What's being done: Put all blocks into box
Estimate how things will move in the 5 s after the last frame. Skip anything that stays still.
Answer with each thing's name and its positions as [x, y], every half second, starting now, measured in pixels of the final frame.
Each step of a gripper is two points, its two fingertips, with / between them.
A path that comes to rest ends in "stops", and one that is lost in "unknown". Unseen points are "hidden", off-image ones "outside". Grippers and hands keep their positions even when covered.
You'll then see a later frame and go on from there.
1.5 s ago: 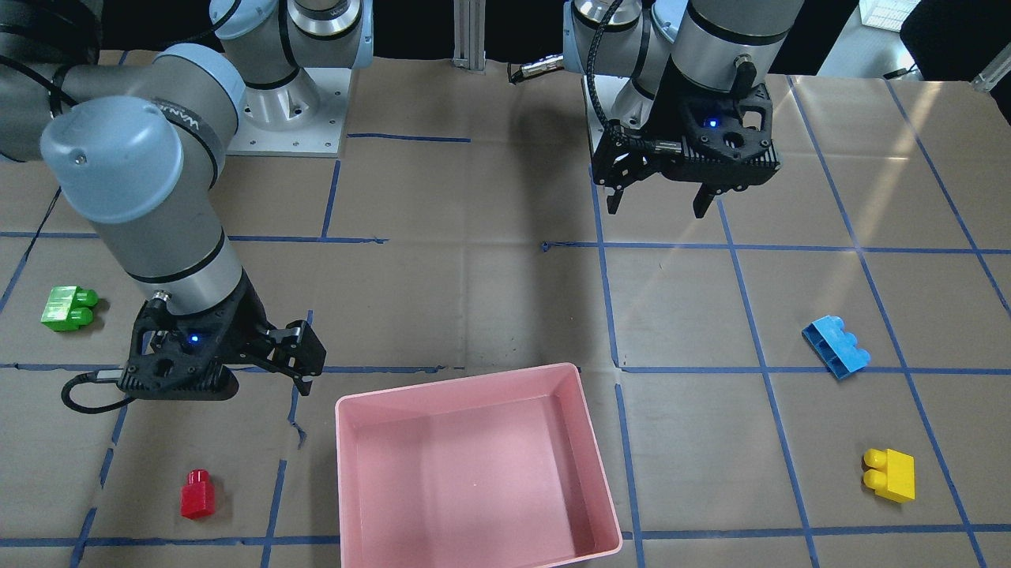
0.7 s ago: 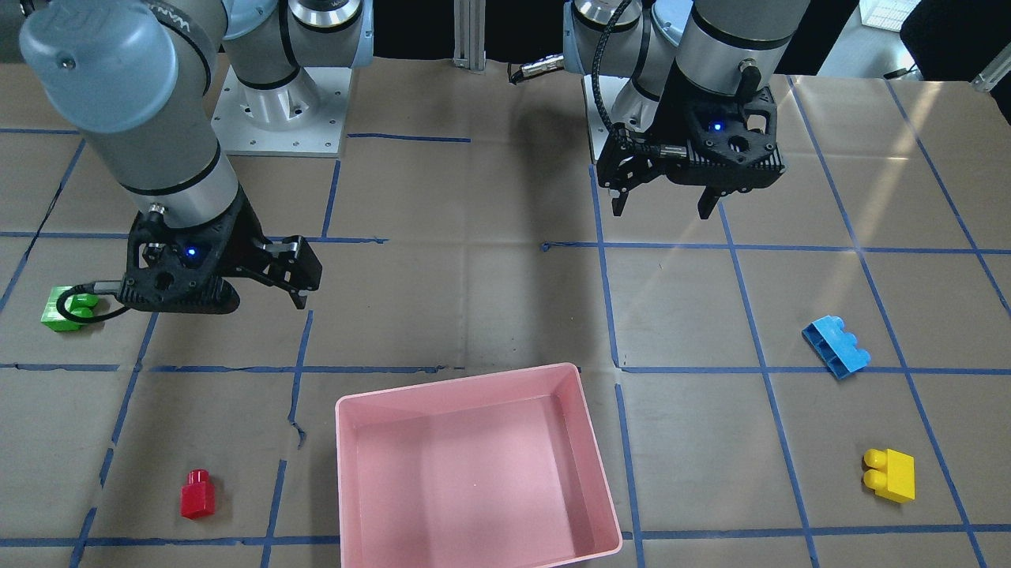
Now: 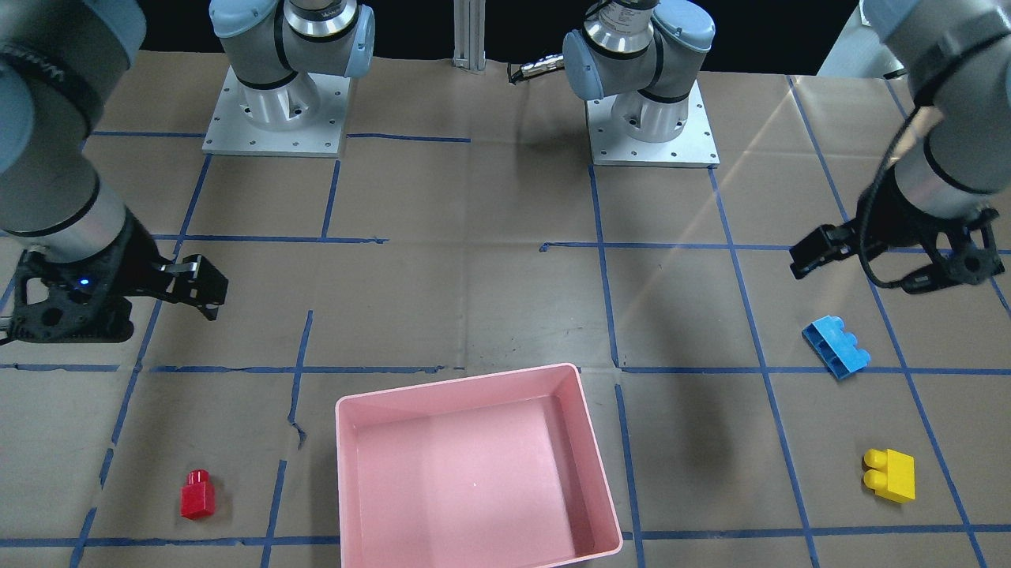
green block: hidden hidden hidden [69, 307] [66, 307] [64, 306] [56, 308] [45, 312] [35, 316] [18, 293] [2, 270]
blue block: [836, 346] [836, 346] [836, 346] [836, 346] [836, 348] [837, 350] [839, 357] [842, 367] [845, 377] [727, 411] [608, 445]
robot's left gripper: [863, 268]/[803, 282] [890, 322]/[837, 335] [868, 338]/[820, 350] [858, 347]/[811, 357] [852, 346]/[806, 356] [857, 341]/[813, 352] [854, 340]/[814, 351] [851, 345]/[821, 351] [852, 364]/[816, 366] [788, 404]/[743, 397] [638, 429]/[591, 420]
robot's right gripper: [197, 316]/[118, 318] [83, 312]/[8, 313] [48, 306]/outside [80, 314]/[19, 317] [98, 313]/[40, 316] [92, 316]/[54, 318] [72, 317]/[51, 318] [52, 317]/[40, 318] [45, 318]/[42, 318] [11, 308]/[8, 308] outside

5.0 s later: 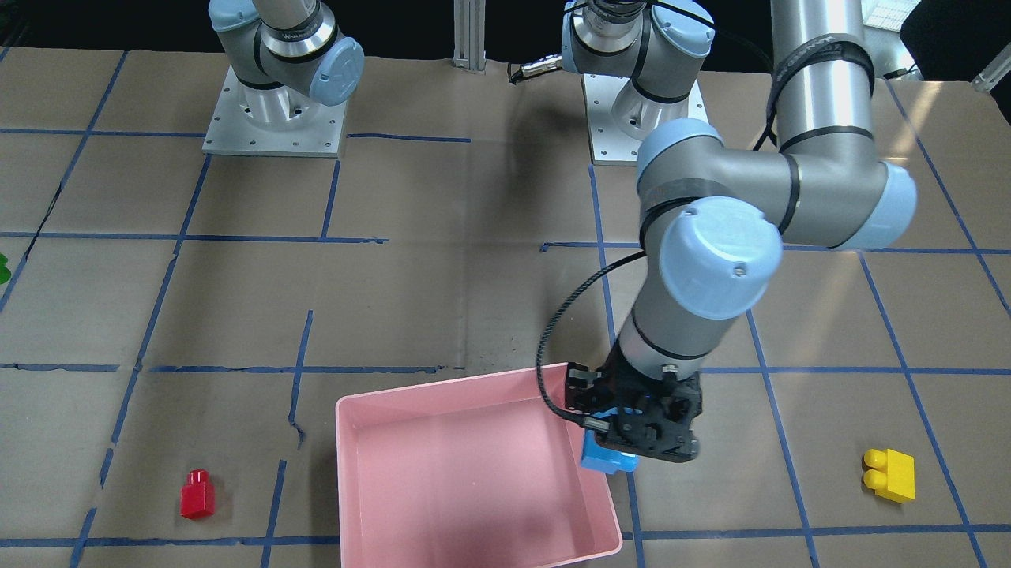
green block: [2, 270] [28, 282] [55, 293] [110, 321] [223, 378] [335, 435] [375, 464] [379, 489] [384, 521] stops
blue block: [608, 445] [577, 457] [547, 470] [526, 478] stops
yellow block: [889, 473] [889, 473] [889, 473] [889, 473] [889, 473] [889, 473] [889, 473] [889, 475] [889, 476] [860, 470] [816, 465]
robot's left gripper: [638, 429]/[591, 420] [541, 454]/[498, 441] [541, 462]/[482, 445] [644, 463]/[573, 454] [817, 438]/[752, 447] [913, 433]/[851, 434] [938, 466]/[872, 448] [916, 477]/[855, 455] [900, 474]/[859, 460] [897, 464]/[854, 449] [836, 460]/[789, 444]
robot's right gripper: outside [5, 280]/[1, 280] [53, 295]/[49, 295] [112, 325]/[108, 325] [259, 374]/[255, 373] [377, 427]/[374, 427] [398, 457]/[382, 455] [418, 458]/[348, 447] [343, 463]/[265, 458] [244, 483]/[164, 487] [226, 498]/[154, 511]

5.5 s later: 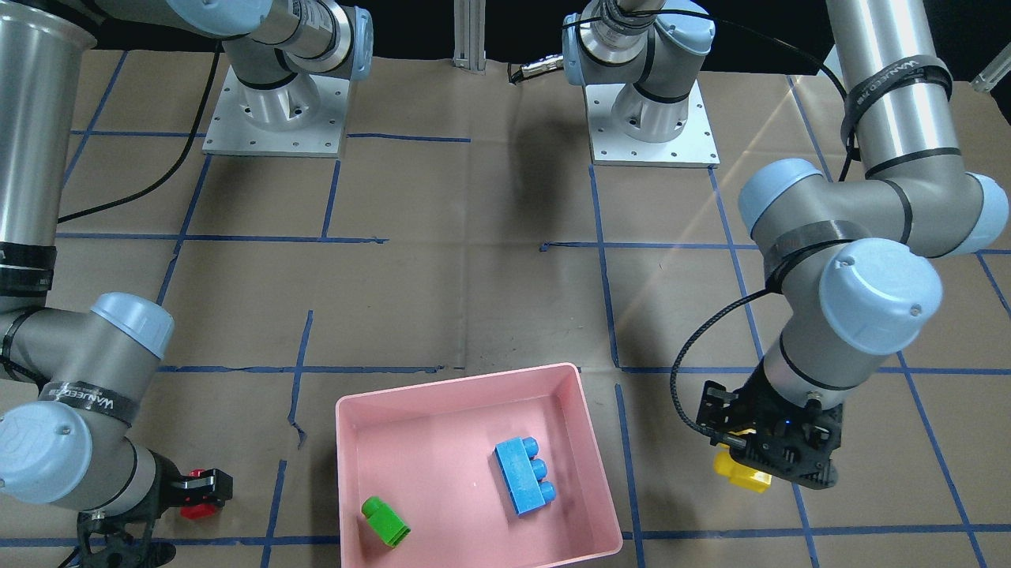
yellow block: [744, 464] [708, 459] [660, 462] [587, 479] [514, 496] [466, 508] stops
red block: [197, 494] [184, 493] [171, 486] [160, 468] [148, 451] [146, 437] [163, 432] [278, 419] [362, 416] [381, 434] [400, 452]
robot's left gripper: [769, 457]/[721, 440] [723, 451]/[675, 436] [693, 446]/[646, 434] [620, 437]/[572, 429] [549, 447]/[502, 441] [553, 459]/[484, 451] [646, 418]/[572, 413] [718, 333]/[640, 328] [748, 260]/[667, 256] [766, 238]/[685, 237] [771, 236]/[690, 236]
robot's right gripper: [223, 498]/[160, 510] [203, 504]/[175, 509] [185, 506]/[158, 510] [168, 480]/[139, 484] [161, 459]/[132, 461] [163, 455]/[134, 457] [196, 449]/[167, 449] [309, 433]/[282, 430] [389, 428]/[363, 423] [412, 455]/[363, 448] [409, 448]/[334, 437]

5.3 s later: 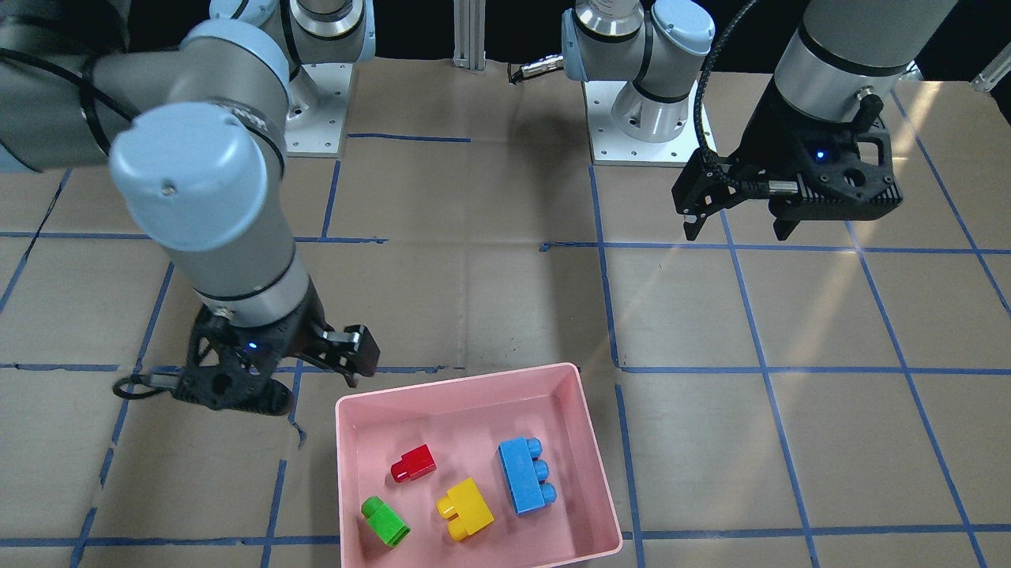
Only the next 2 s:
robot's right gripper: [358, 386]/[280, 375] [297, 260]/[218, 253] [300, 185]/[224, 181] stops

